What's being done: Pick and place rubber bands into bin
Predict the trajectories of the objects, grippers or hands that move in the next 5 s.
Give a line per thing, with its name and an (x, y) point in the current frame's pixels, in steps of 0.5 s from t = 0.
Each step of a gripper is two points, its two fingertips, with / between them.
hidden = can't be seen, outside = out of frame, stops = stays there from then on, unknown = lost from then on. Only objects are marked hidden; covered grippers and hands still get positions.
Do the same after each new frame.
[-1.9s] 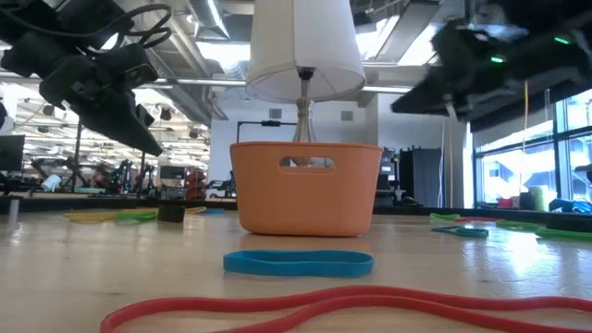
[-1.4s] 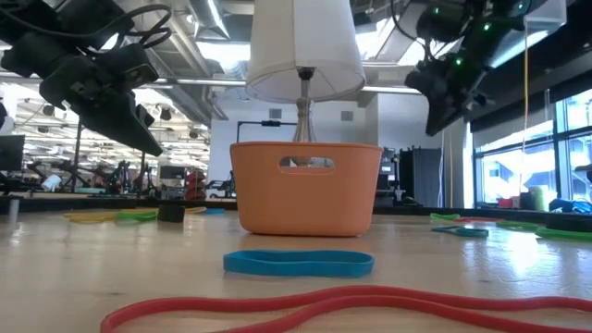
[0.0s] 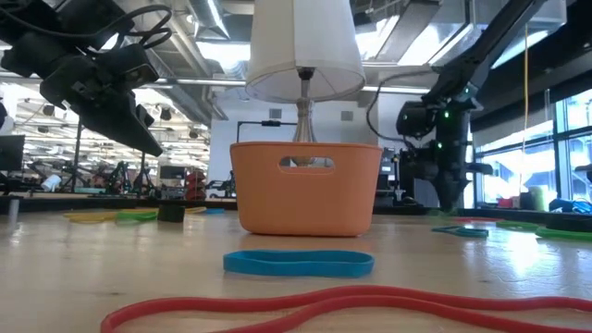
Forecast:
green rubber band: (442, 214) (430, 171) (398, 105) (333, 92) hidden hidden hidden hidden hidden hidden hidden
robot's left gripper: (160, 154)/(160, 154) (161, 155)/(161, 154) (164, 154)/(164, 154) (165, 152)/(165, 152) (165, 152)/(165, 152) (165, 152)/(165, 152) (165, 152)/(165, 152) (167, 151)/(167, 151) (172, 137)/(171, 136) (146, 149)/(158, 151) (137, 183)/(148, 186)
robot's right gripper: (443, 211)/(443, 211) (430, 167)/(430, 167) (390, 107)/(390, 107) (311, 99)/(311, 99) (295, 182)/(295, 182) (290, 209)/(291, 208) (293, 151)/(298, 155) (360, 107)/(364, 113) (418, 143)/(420, 158) (416, 132)/(417, 147) (418, 133)/(417, 148)

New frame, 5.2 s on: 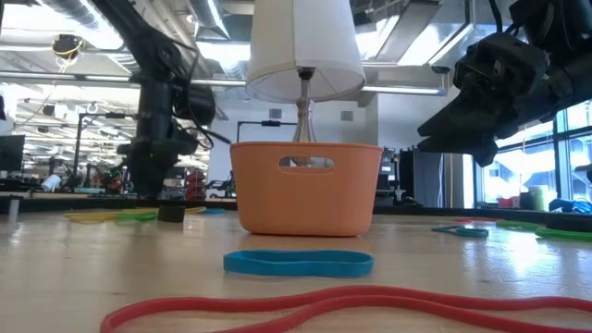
yellow rubber band: (166, 211) (165, 209) (146, 197) (122, 182) (166, 113) (263, 100) (298, 143) hidden hidden hidden hidden
robot's left gripper: (143, 197)/(154, 198) (144, 214)/(148, 217) (137, 209)/(137, 209) (121, 156)/(121, 156) (168, 89)/(168, 89) (248, 79)/(248, 79) (287, 151)/(287, 151) (310, 197)/(310, 197) (309, 214)/(309, 214) (309, 213)/(310, 214) (311, 186)/(313, 187)

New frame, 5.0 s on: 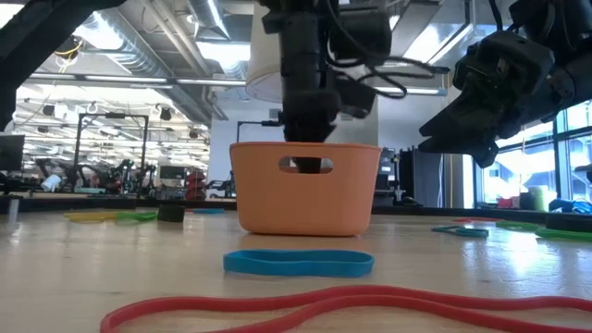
robot's left gripper: (311, 186)/(313, 187) (284, 122)/(283, 120) (250, 93)/(250, 93) (174, 120)/(174, 120) (160, 146)/(160, 146) (164, 151)/(164, 151) (172, 145)/(172, 145) (176, 142)/(176, 142) (179, 140)/(179, 140) stops
robot's right gripper: (419, 133)/(418, 148) (421, 137)/(420, 152) (423, 141)/(421, 154) (424, 143)/(423, 157) (414, 126)/(413, 135) (559, 146)/(559, 148) outside outside outside outside outside

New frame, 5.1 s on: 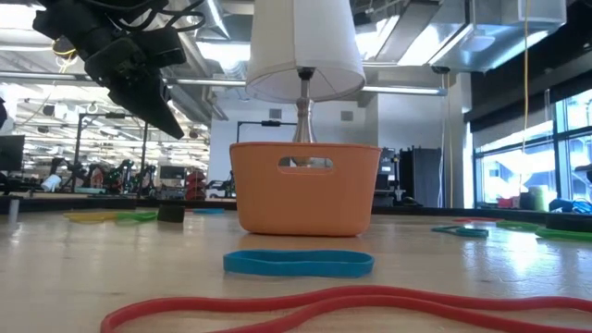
red rubber band: hidden hidden hidden hidden (424, 26) (371, 48) hidden hidden hidden hidden hidden
robot's right gripper: outside outside outside outside (487, 18)/(487, 18) (347, 3)/(347, 3) (301, 102)/(301, 102) (306, 204)/(306, 204) (304, 210)/(307, 210) (301, 145)/(307, 150) (346, 137)/(348, 142)

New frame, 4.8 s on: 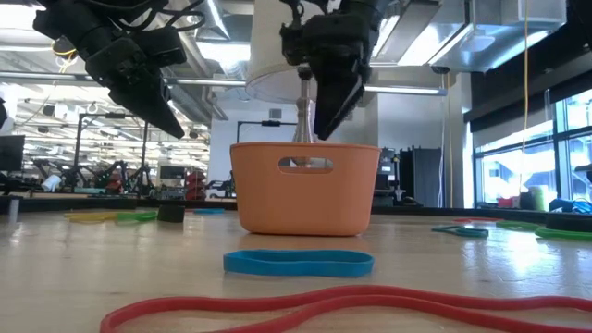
green rubber band: (138, 216) (138, 216) (138, 216) (138, 216) (138, 216) (138, 216) (136, 200) (235, 110) (298, 151) hidden hidden
robot's left gripper: (183, 137)/(183, 137) (183, 137)/(183, 137) (180, 138)/(180, 138) (164, 149)/(161, 149) (156, 202)/(148, 206) (155, 223)/(147, 228) (147, 182)/(147, 182) (243, 92)/(243, 92) (304, 136)/(304, 136) (303, 199)/(302, 199) (309, 185)/(306, 186)
robot's right gripper: (318, 135)/(321, 140) (392, 114)/(394, 123) (438, 142)/(435, 152) (442, 142)/(438, 153) stops

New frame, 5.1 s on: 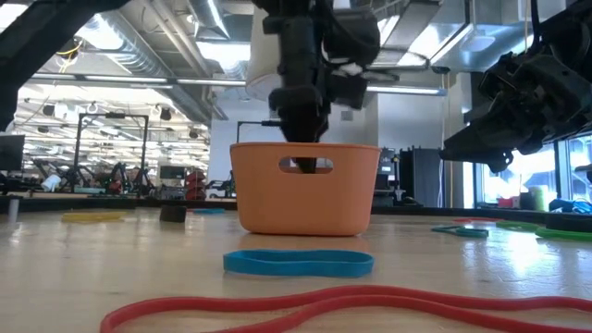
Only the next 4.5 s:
blue rubber band: (460, 231) (460, 231) (460, 231) (460, 231) (460, 231) (460, 231) (460, 227) (453, 180) (411, 93) (339, 84)
robot's left gripper: (312, 175)/(309, 176) (288, 106)/(287, 104) (186, 106)/(186, 106) (154, 165)/(154, 165) (163, 164)/(163, 164) (163, 164)/(163, 164) (163, 164)/(163, 164) (165, 162)/(165, 162) stops
robot's right gripper: (444, 146)/(439, 155) (446, 152)/(441, 161) (446, 152)/(442, 161) (426, 131)/(423, 139) (437, 160)/(445, 166) (451, 227)/(455, 226) (452, 239)/(453, 239) (454, 173)/(454, 173) (414, 63)/(414, 63) (336, 58)/(336, 58)

